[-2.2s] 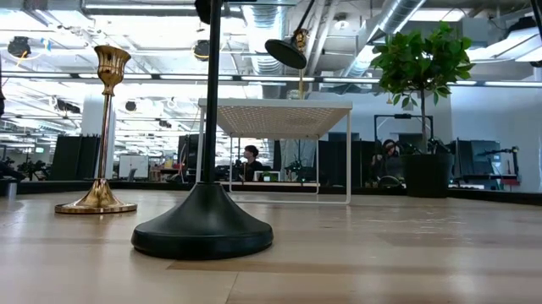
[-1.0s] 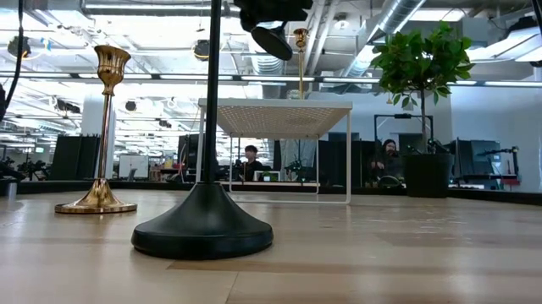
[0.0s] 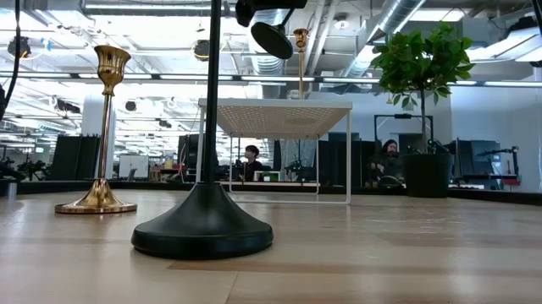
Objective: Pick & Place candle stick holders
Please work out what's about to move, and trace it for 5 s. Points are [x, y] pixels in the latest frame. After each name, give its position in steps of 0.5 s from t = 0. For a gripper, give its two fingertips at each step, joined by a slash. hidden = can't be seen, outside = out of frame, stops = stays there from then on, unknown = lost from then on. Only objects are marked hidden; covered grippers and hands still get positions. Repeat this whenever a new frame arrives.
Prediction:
black candlestick holder: [286, 17] [286, 17] [288, 16] [289, 21] [290, 33] [301, 42] [312, 51] [311, 60] stops
robot's left gripper: [304, 4]/[304, 3] [304, 3]/[304, 2] [304, 2]/[304, 1] [304, 9]/[304, 8] [297, 23]/[297, 22] [310, 26]/[310, 26] [316, 50]/[316, 50] [316, 62]/[316, 61] [314, 67]/[317, 63] [307, 64]/[315, 57] [270, 37]/[272, 27]

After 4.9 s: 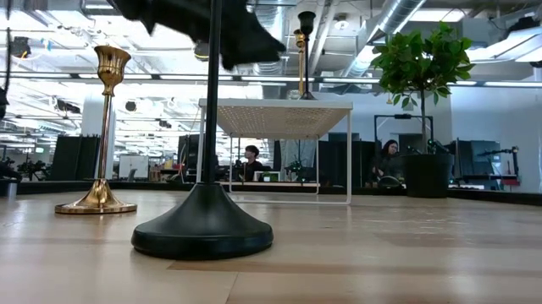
robot's left gripper: [280, 58]/[285, 49] outside outside [150, 4]/[150, 4] outside outside outside outside stops

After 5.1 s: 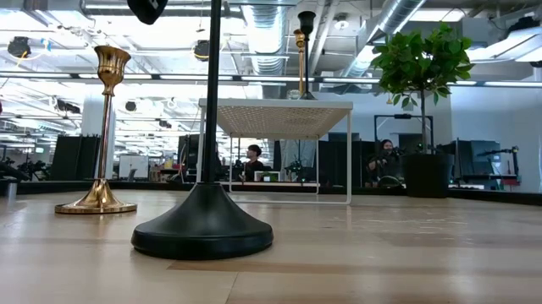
ribbed glass candle holder: hidden hidden hidden hidden [467, 74] [362, 36] [312, 22] [283, 17] [254, 11] stops
robot's left gripper: outside outside outside outside outside outside outside [218, 2]/[217, 0] outside outside outside
robot's right gripper: outside outside outside outside outside outside/[386, 1] outside outside stops

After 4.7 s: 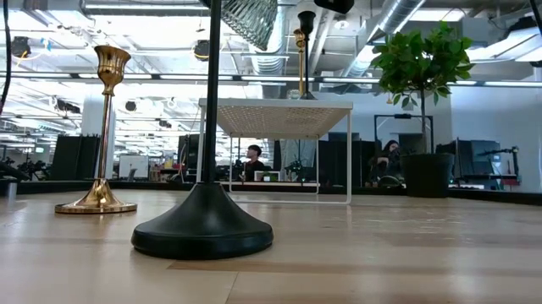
ribbed glass candle holder: [253, 12] [253, 12] [252, 12] [252, 12] [255, 8] [255, 6] [245, 8] [234, 4] [226, 10] [234, 42] [239, 57]
robot's left gripper: outside outside [287, 9]/outside [288, 2]/outside [288, 0]/outside outside outside outside outside [244, 34]/[245, 27] [252, 49]/[254, 43]

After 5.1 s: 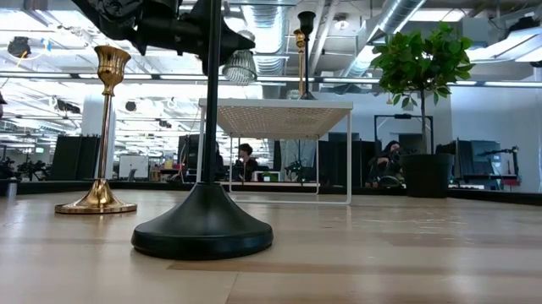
ribbed glass candle holder: [240, 59] [255, 91] [257, 100] stops
robot's left gripper: [252, 50]/[253, 44] [262, 79]/[265, 74] [264, 92]/[269, 89] [262, 100]/[267, 98] [261, 105]/[268, 101] [261, 106]/[269, 101] [244, 85]/[251, 80] [201, 53]/[202, 47] [144, 41]/[144, 40] [118, 72]/[118, 72] [85, 92]/[85, 92]
robot's right gripper: outside outside outside [401, 4]/[401, 4] [401, 3]/[401, 3] [400, 2]/[400, 2] [400, 1]/[400, 1] outside outside outside outside

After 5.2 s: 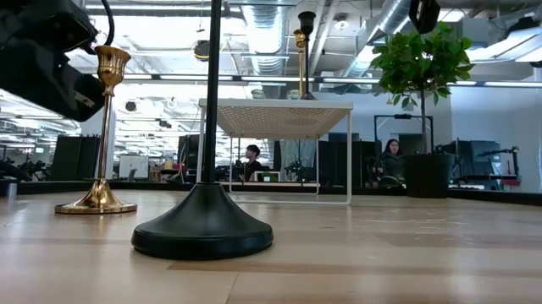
gold candlestick holder: [103, 133] [104, 133] [105, 133] [107, 134] [110, 135] [121, 118] [140, 90] [160, 85] [215, 33] [242, 48] [257, 76]
robot's left gripper: [69, 109]/[68, 109] [70, 130]/[67, 129] [108, 171]/[84, 169] [133, 153]/[102, 142] [122, 146]/[121, 146] [120, 138]/[119, 138] [149, 105]/[148, 104] [163, 109]/[162, 109] [226, 17]/[227, 16] [255, 63]/[255, 62] [262, 86]/[263, 86]

